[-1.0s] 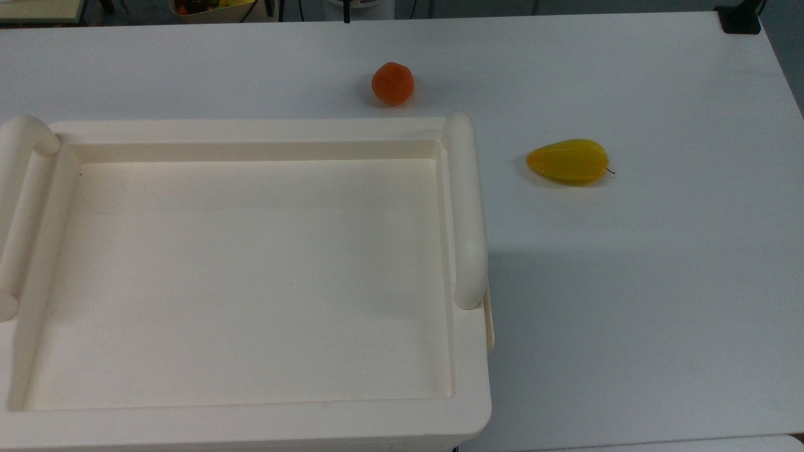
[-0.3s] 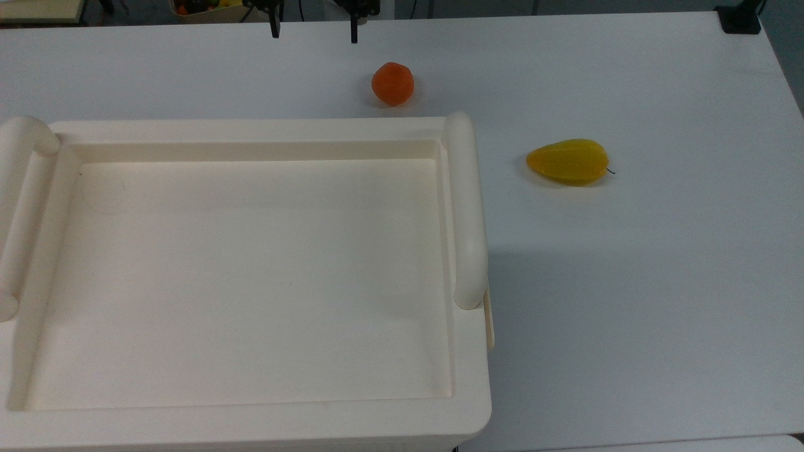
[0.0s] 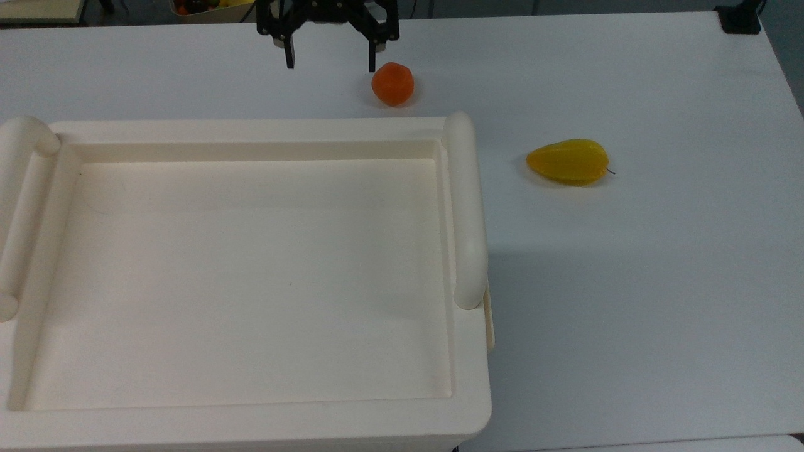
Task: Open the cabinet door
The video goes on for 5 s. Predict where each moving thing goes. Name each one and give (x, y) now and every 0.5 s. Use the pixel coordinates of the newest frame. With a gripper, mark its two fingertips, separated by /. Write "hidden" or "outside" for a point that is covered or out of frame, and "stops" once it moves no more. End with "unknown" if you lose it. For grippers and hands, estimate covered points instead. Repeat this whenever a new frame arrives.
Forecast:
gripper: (296, 65)/(369, 68) (342, 132)/(420, 134) (343, 158)/(419, 161) (351, 171)/(406, 174) (374, 178)/(416, 179) (386, 180)/(409, 180) (390, 180)/(402, 180) (390, 177)/(402, 177) (388, 161)/(400, 162) (366, 134)/(398, 137) (328, 55)/(406, 67)

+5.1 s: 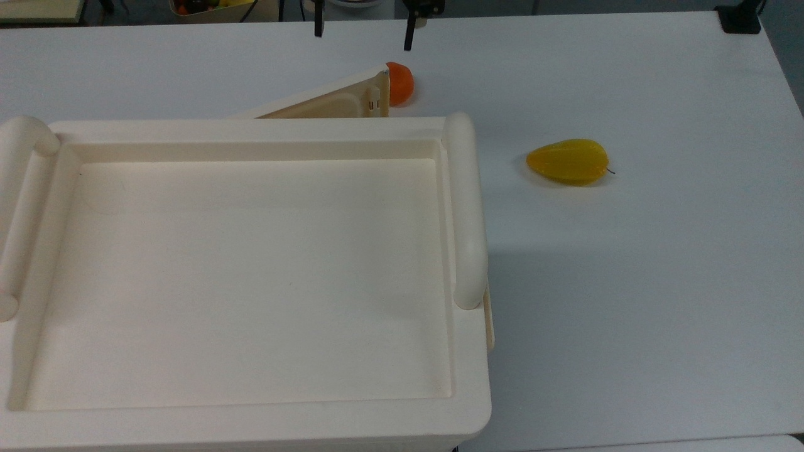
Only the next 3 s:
cream plastic cabinet door: (274, 137) (270, 131) (267, 125) (254, 115) (227, 96) (187, 80) (154, 78)
gripper: (324, 33)/(404, 45) (324, 5)/(416, 14) (353, 80)/(443, 85) (347, 73)/(429, 80) (314, 23)/(391, 30) (286, 4)/(361, 4) (301, 22)/(372, 21)

